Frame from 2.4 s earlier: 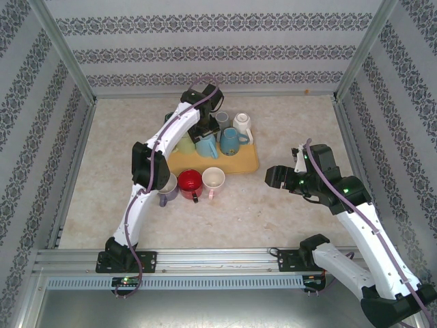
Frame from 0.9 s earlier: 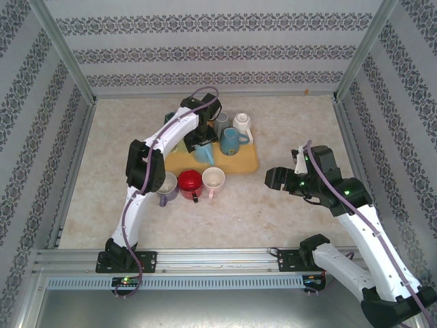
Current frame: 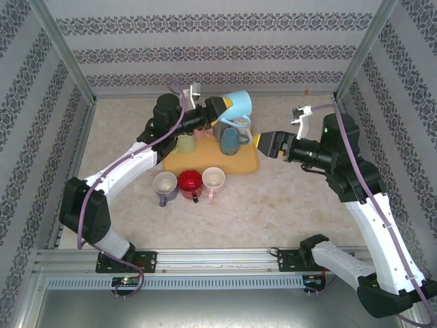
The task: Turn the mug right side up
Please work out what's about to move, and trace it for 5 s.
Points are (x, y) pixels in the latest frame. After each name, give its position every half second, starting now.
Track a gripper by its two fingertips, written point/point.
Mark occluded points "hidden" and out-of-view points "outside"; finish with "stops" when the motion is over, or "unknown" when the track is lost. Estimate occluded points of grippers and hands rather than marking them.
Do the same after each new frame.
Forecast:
light blue mug: (235, 107) (235, 101) (233, 104) (239, 113) (244, 122) (247, 145) (247, 170) (243, 176) (238, 178) stops
robot's left gripper: (223, 111)/(229, 103) (227, 104)/(225, 100) (227, 108)/(224, 104) (227, 108)/(224, 104) (227, 113)/(225, 106) (170, 130)/(188, 117) (169, 146)/(188, 135) (171, 149)/(189, 138) (170, 151)/(189, 140) (167, 153)/(187, 143) (166, 154)/(186, 144)
robot's right gripper: (254, 139)/(266, 141) (253, 124)/(259, 131) (236, 125)/(239, 130) (238, 120)/(238, 122) (240, 126)/(240, 126) (255, 160)/(257, 160) (255, 187)/(257, 186) (248, 190)/(250, 189) (244, 192)/(246, 192) (240, 190)/(243, 190) (238, 191)/(241, 191)

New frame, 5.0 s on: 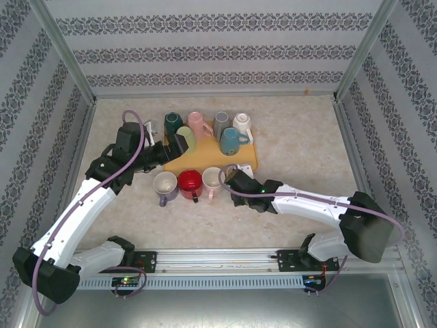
robot's left gripper: (166, 154)/(186, 144) (166, 156)/(185, 146) (164, 156)/(185, 147) (165, 131)/(190, 134) (172, 135)/(193, 142) (176, 136)/(197, 140) (178, 136)/(198, 138) (179, 135)/(198, 139) (181, 135)/(200, 139) (180, 138)/(198, 142) (181, 138)/(195, 141)
robot's right gripper: (238, 191)/(241, 191) (235, 194)/(245, 192) (234, 190)/(254, 186) (244, 177)/(264, 171) (252, 182)/(272, 177) (251, 183)/(272, 179) stops

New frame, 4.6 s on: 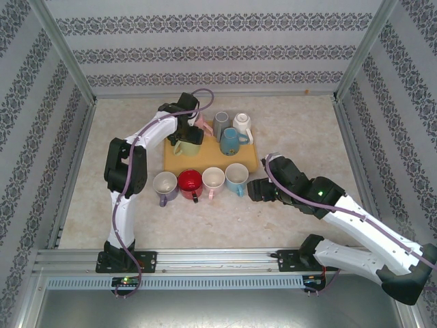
light green mug: (188, 143) (190, 133) (199, 122) (212, 107) (215, 103) (215, 109) (214, 109) (223, 111) (254, 132) (270, 165) (266, 175)
robot's left gripper: (182, 138)/(196, 141) (180, 135)/(195, 138) (184, 120)/(199, 115) (207, 105)/(208, 93) (212, 110)/(208, 95) (212, 115)/(208, 100) (212, 117)/(208, 100) (214, 119)/(209, 96) (199, 123)/(205, 104) (195, 131)/(204, 114) (194, 132)/(204, 115)
robot's right gripper: (252, 186)/(272, 182) (254, 183)/(274, 179) (259, 152)/(282, 149) (251, 130)/(268, 132) (237, 123)/(246, 127) (228, 123)/(234, 128) (220, 128)/(221, 129) (224, 128)/(225, 129) (262, 148)/(264, 148) (275, 185)/(277, 184) (270, 193)/(273, 192)

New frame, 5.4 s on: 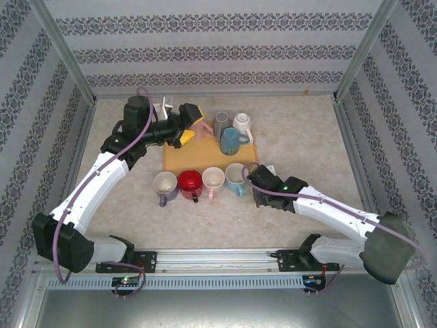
robot's left gripper: (194, 132)/(204, 116) (194, 132)/(204, 116) (194, 134)/(204, 117) (190, 137)/(208, 123) (180, 144)/(203, 135) (167, 159)/(191, 153) (166, 166)/(189, 161) (167, 166)/(189, 161) stops
robot's right gripper: (263, 193)/(265, 193) (258, 196)/(263, 195) (250, 192)/(265, 190) (260, 171)/(279, 169) (229, 145)/(242, 134) (226, 136)/(233, 122) (224, 137)/(231, 123) (222, 140)/(231, 128) (224, 148)/(235, 136) (225, 149)/(238, 136) (225, 149)/(234, 141)

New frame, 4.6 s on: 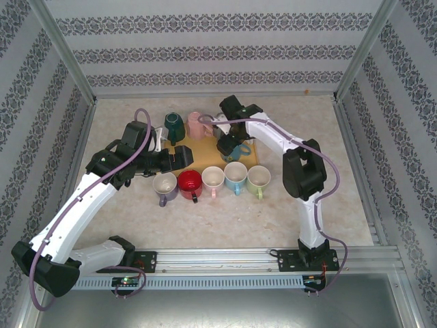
teal flower-print mug: (232, 149) (230, 148) (234, 126) (239, 105) (242, 92) (243, 94) (244, 96) (248, 99) (267, 122) (289, 154) (287, 169)
robot's left gripper: (169, 164)/(191, 159) (169, 164)/(191, 159) (169, 164)/(191, 158) (173, 153)/(195, 147) (203, 128)/(216, 121) (228, 112)/(229, 107) (237, 113)/(237, 110) (241, 115)/(241, 115) (250, 124)/(252, 124) (274, 173)/(277, 175) (280, 184)/(283, 187)
robot's right gripper: (226, 150)/(238, 137) (225, 147)/(232, 142) (222, 138)/(231, 132) (228, 100)/(241, 98) (252, 84)/(259, 95) (252, 87)/(253, 101) (252, 90)/(252, 104) (258, 91)/(259, 109) (295, 101)/(305, 117) (343, 100)/(359, 116) (341, 115)/(358, 129)

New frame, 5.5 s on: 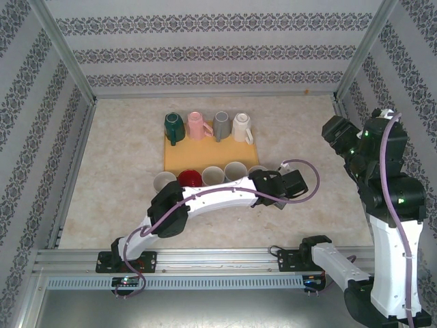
robot's left gripper: (274, 189)/(277, 191) (272, 193)/(275, 195) (271, 193)/(275, 195) (270, 192)/(277, 196) (266, 192)/(273, 197) (262, 180)/(273, 186) (204, 136)/(217, 137) (180, 151)/(194, 152) (178, 156)/(192, 156) stops
robot's right gripper: (333, 122)/(350, 136) (328, 126)/(344, 139) (323, 127)/(340, 140) (322, 130)/(339, 142) (321, 132)/(338, 145) (317, 132)/(334, 145) (269, 118)/(290, 125) (237, 114)/(259, 109) (233, 120)/(254, 117) (234, 126)/(251, 123) (236, 124)/(250, 123)

